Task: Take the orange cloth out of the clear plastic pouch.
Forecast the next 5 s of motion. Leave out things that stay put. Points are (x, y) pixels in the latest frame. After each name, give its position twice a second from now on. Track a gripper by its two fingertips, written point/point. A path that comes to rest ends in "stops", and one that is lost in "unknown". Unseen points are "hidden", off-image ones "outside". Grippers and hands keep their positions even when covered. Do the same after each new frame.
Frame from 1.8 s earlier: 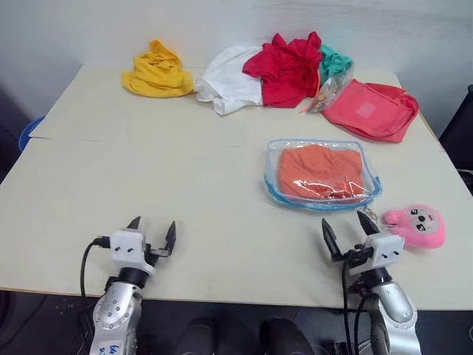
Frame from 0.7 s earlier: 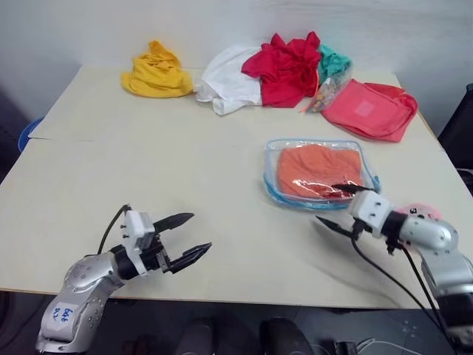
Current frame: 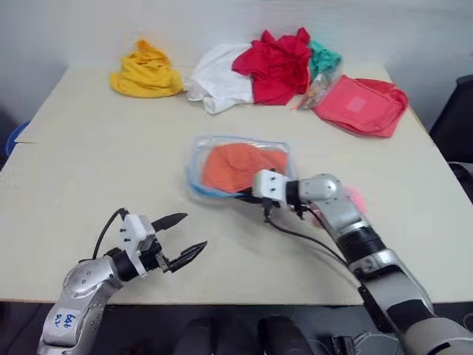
clear plastic pouch with blue trim: (242, 169) (229, 172) (229, 172) (231, 171) (235, 171) (239, 171) (231, 171) (227, 171) (240, 173) (257, 180) (263, 183)
orange cloth: (243, 169) (232, 171) (232, 171) (234, 171) (238, 170) (242, 170) (234, 171) (231, 170) (244, 172) (261, 180) (266, 183)
pink plush keychain: (338, 207) (322, 200) (328, 203) (315, 211) (291, 221) (268, 232) (263, 233) (259, 233) (233, 222) (181, 181) (168, 174)
left gripper: (188, 214)/(208, 240) (173, 220)/(194, 246) (180, 216)/(199, 244) (195, 214)/(211, 246) (216, 214)/(227, 249) (236, 214)/(243, 253) (256, 233)/(258, 254) (251, 236)/(252, 245) (221, 223)/(223, 229) (171, 182)/(176, 184) (147, 174)/(161, 179)
right gripper: (234, 197)/(237, 192) (222, 206)/(224, 192) (295, 211)/(302, 191) (315, 216)/(323, 193) (300, 221)/(307, 198) (285, 226)/(290, 202) (306, 212)/(312, 179) (279, 199)/(276, 181) (283, 200)/(280, 194) (301, 207)/(298, 203) (309, 221)/(308, 205)

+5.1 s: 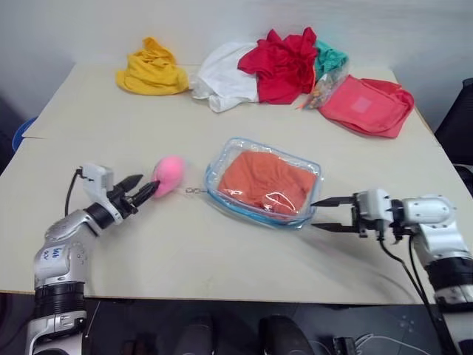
clear plastic pouch with blue trim: (263, 183) (272, 185) (274, 184) (274, 182) (277, 184) (280, 187) stops
orange cloth: (267, 183) (275, 185) (276, 183) (276, 180) (279, 183) (281, 187) stops
pink plush keychain: (168, 175) (188, 184) (195, 187) (193, 187) (195, 192) (197, 197) (199, 197) (200, 197) (200, 197) (200, 197) (203, 198)
left gripper: (143, 175)/(160, 180) (203, 174)/(207, 205) (235, 180)/(234, 206) (241, 189)/(240, 198) (248, 190)/(247, 207) (255, 193)/(252, 213) (254, 196)/(252, 214) (251, 203)/(249, 213) (253, 210)/(251, 218) (252, 204)/(250, 221) (257, 199)/(255, 212)
right gripper: (310, 224)/(310, 205) (306, 251)/(312, 213) (292, 265)/(301, 223) (283, 276)/(292, 233) (305, 260)/(321, 222) (320, 253)/(341, 218) (321, 253)/(341, 219) (318, 251)/(339, 217) (315, 251)/(336, 217) (313, 251)/(334, 217) (297, 240)/(319, 209)

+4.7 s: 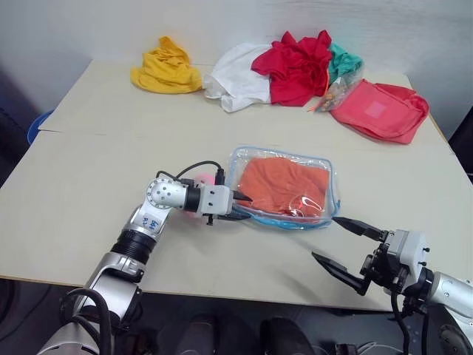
clear plastic pouch with blue trim: (282, 188) (283, 187) (284, 186) (282, 183) (276, 182) (274, 181) (275, 179) (267, 175) (259, 177) (260, 181) (260, 182)
orange cloth: (282, 187) (283, 185) (285, 183) (282, 182) (276, 180) (274, 179) (277, 185) (301, 203) (359, 196) (393, 194) (377, 203)
pink plush keychain: (201, 196) (205, 200) (208, 204) (205, 206) (203, 206) (204, 206) (204, 206) (199, 205) (191, 208) stops
left gripper: (253, 200)/(251, 217) (260, 198)/(258, 208) (266, 196)/(265, 200) (262, 197)/(262, 202) (261, 198)/(261, 203) (261, 197)/(261, 202) (259, 193)/(259, 197) (246, 181)/(247, 184) (238, 189)/(239, 192) (221, 196)/(223, 209) (194, 198)/(199, 224)
right gripper: (311, 251)/(332, 217) (288, 232)/(310, 203) (265, 213)/(288, 189) (273, 213)/(293, 195) (267, 211)/(282, 192) (261, 201)/(272, 186) (270, 200)/(274, 195) (308, 209)/(313, 203) (377, 192)/(380, 188) (399, 217)/(408, 200) (377, 254)/(394, 217)

